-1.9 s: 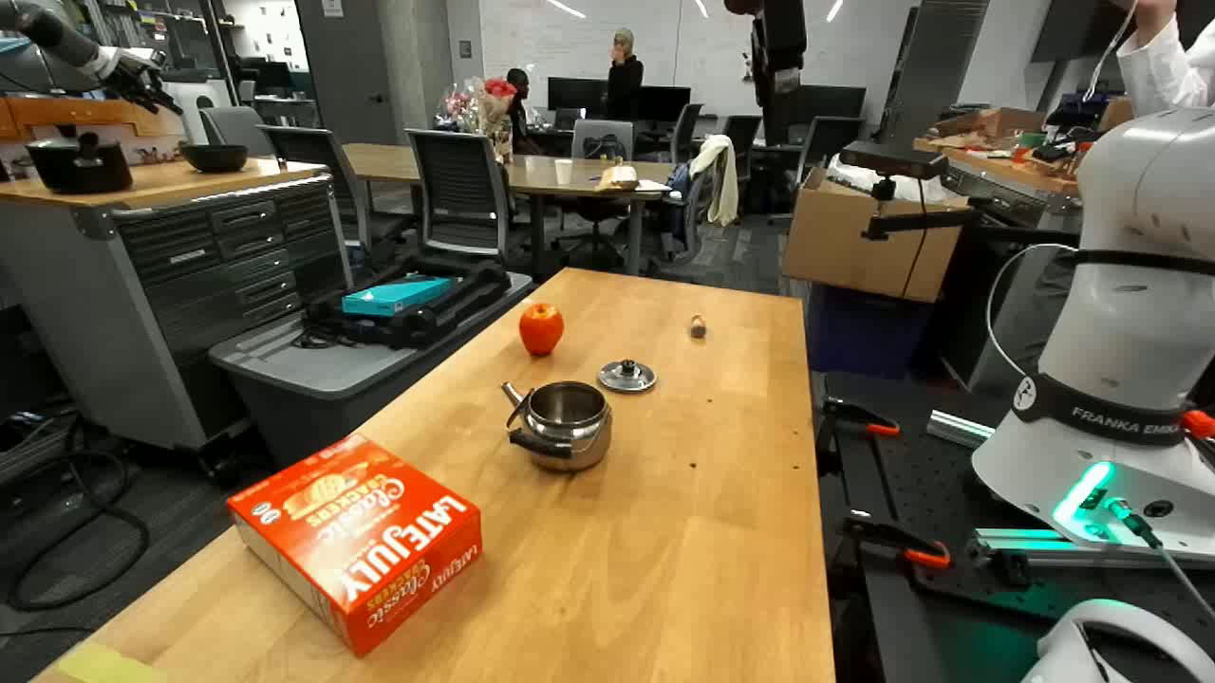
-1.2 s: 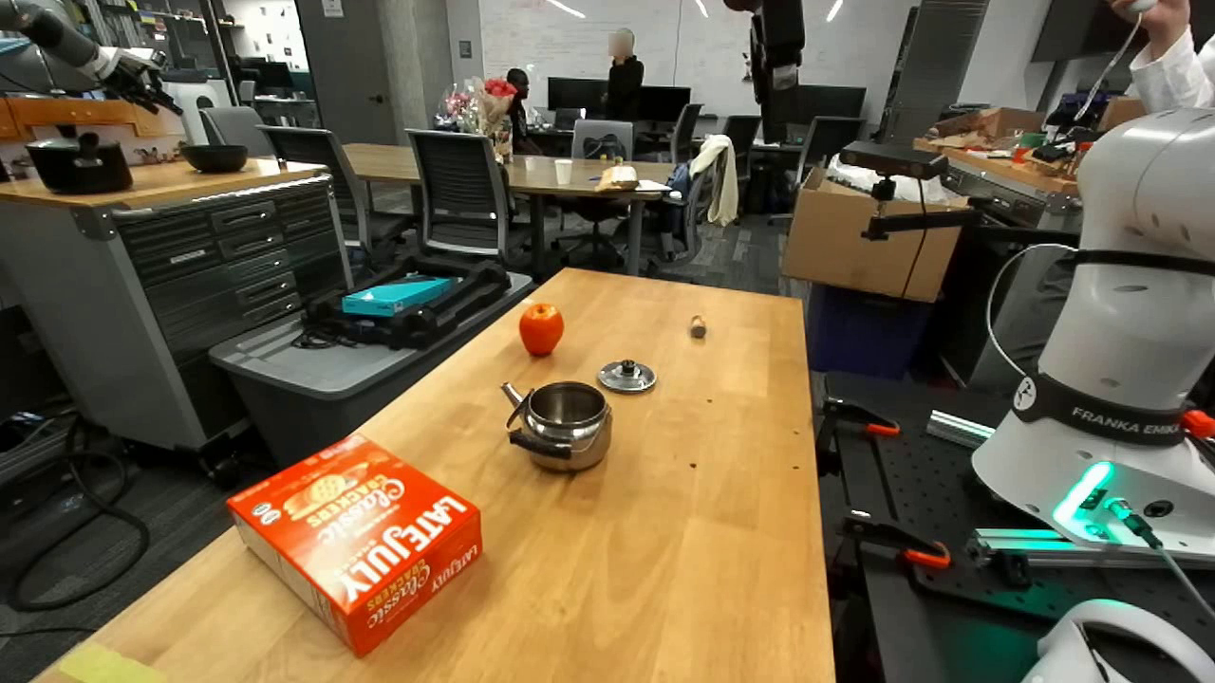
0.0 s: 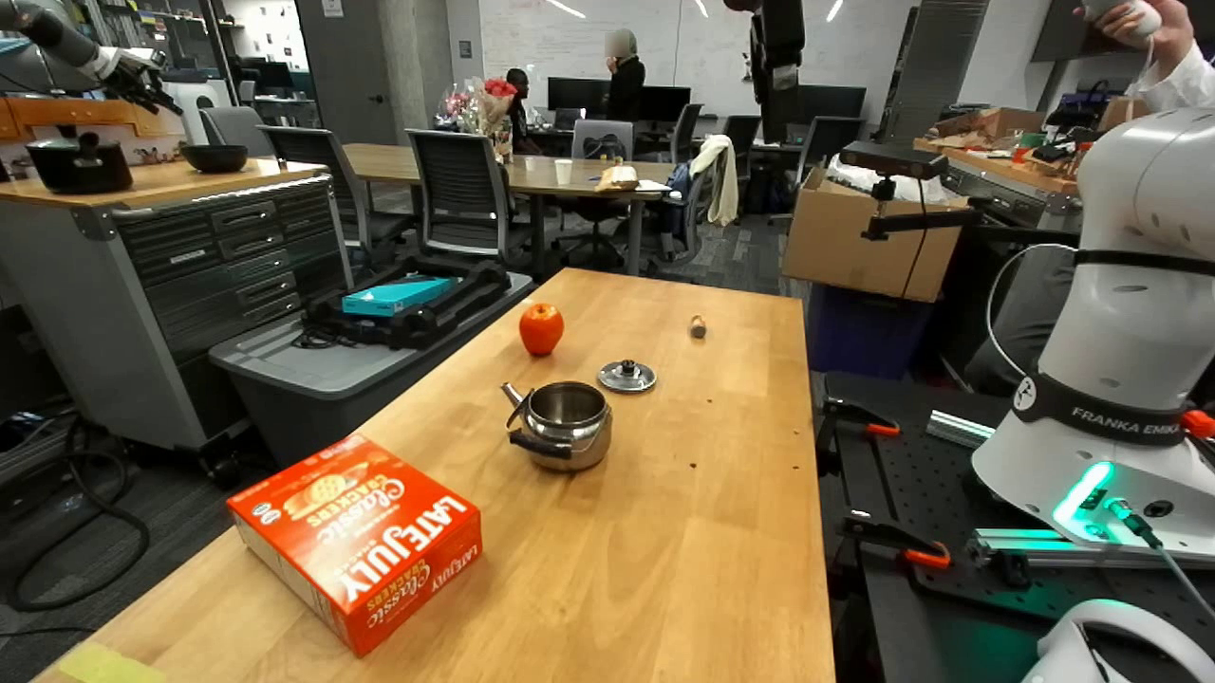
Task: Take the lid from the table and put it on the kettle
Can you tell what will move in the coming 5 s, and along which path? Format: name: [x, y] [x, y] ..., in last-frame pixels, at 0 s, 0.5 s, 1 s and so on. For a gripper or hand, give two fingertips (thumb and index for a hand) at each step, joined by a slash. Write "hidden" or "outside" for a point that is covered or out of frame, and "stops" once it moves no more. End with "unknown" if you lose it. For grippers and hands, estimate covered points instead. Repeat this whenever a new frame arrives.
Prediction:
human hand: [1111, 2]/[1084, 9] outside [1090, 4]/[1059, 9] [1090, 7]/[1059, 18] [1071, 30]/[1042, 43] [1052, 56]/[1025, 67] [1038, 85]/[1012, 95] [1039, 109]/[1014, 119] [1048, 129]/[1023, 136] [1058, 149]/[1032, 154] [1058, 166]/[1033, 170]
gripper: [775, 141]/[785, 125] [776, 143]/[786, 128] [746, 135]/[745, 119] [697, 126]/[683, 112] [679, 128]/[651, 122] [672, 156]/[639, 154] [640, 180]/[604, 180] [628, 210]/[592, 214] [630, 238]/[594, 243] [642, 252]/[607, 258] [653, 276]/[621, 282]

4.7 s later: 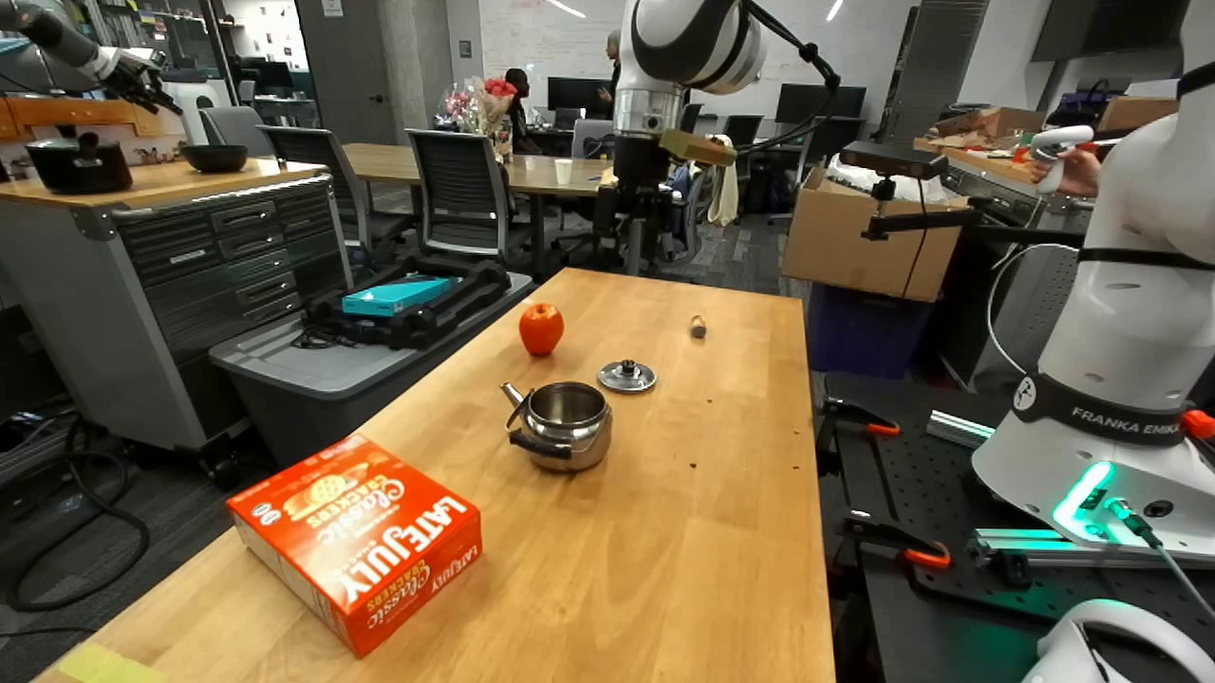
human hand: [1061, 156]/[1035, 159] [1057, 171]/[1032, 176] [1053, 187]/[1029, 192] [1048, 202]/[1026, 207] [1040, 212]/[1019, 217] [1032, 219]/[1012, 224] [1027, 225]/[1008, 230] [1027, 227]/[1008, 232] [1027, 228]/[1008, 233] [1030, 220]/[1010, 226] [1044, 193]/[1022, 198]
gripper: [647, 259]/[613, 265] [655, 283]/[625, 290] [648, 302]/[618, 310] [642, 324]/[610, 333] [643, 336]/[609, 346] [644, 345]/[608, 356] [640, 350]/[604, 360] [641, 356]/[605, 367] [636, 364]/[610, 372] stops

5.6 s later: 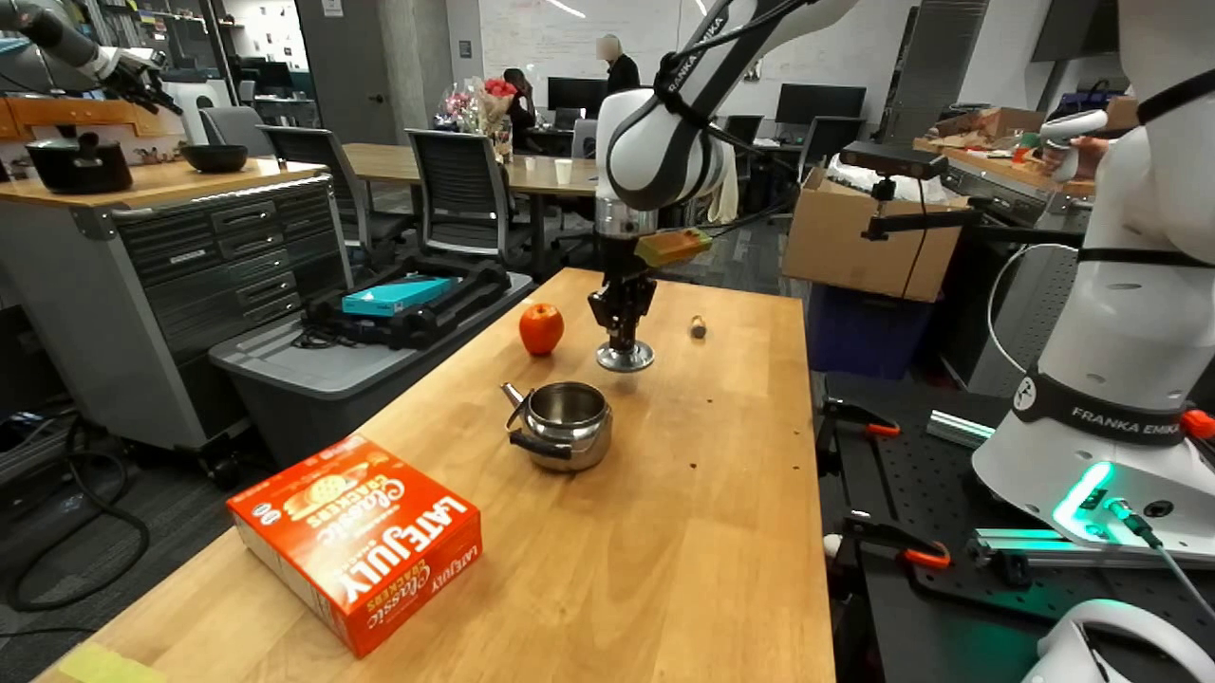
round metal kettle lid: [625, 355] [633, 324] [630, 313] [618, 318] [601, 332] [584, 350] [570, 369] [566, 384] [566, 392] stops
human hand: [1078, 139]/[1054, 144] [1093, 109]/[1064, 117] [1088, 99]/[1056, 109] [1071, 102]/[1040, 111] [1057, 119]/[1025, 131] [1044, 140]/[1011, 149] [1036, 153]/[1003, 163] stops
gripper: [628, 343]/[617, 348] [635, 311]/[625, 316] [634, 297]/[626, 303] [619, 304]/[612, 310] [601, 315]/[594, 321] [589, 338]/[582, 345] [570, 355]/[563, 362] [567, 369]/[559, 376] [569, 377]/[562, 385] stops

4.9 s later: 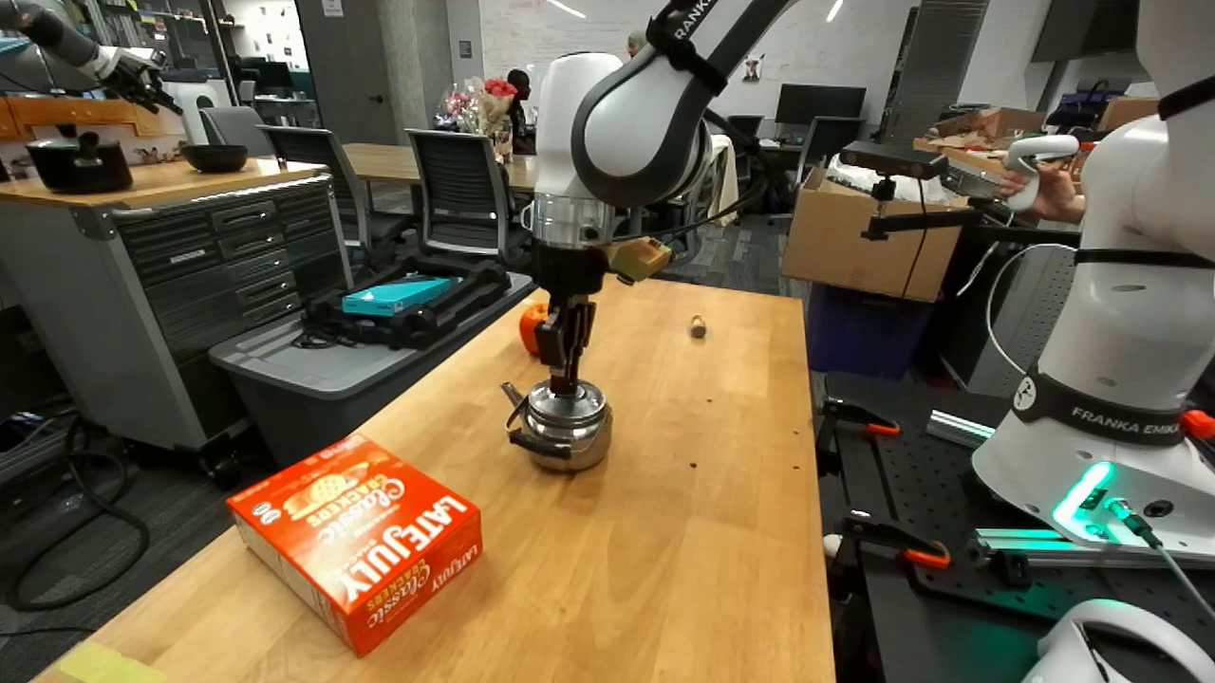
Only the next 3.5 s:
human hand: [1037, 165]/[1004, 176] [1055, 138]/[1021, 144] [1074, 110]/[1038, 112] [1116, 74]/[1079, 73] [1162, 36]/[1124, 32] [1155, 63]/[1120, 64] [1149, 90]/[1117, 96] [1145, 108]/[1114, 118]
gripper: [568, 384]/[560, 392] [569, 371]/[547, 393] [565, 356]/[541, 380] [599, 329]/[579, 350] [660, 269]/[652, 288] [686, 237]/[687, 254] [731, 248]/[749, 257] [732, 249]/[751, 257]

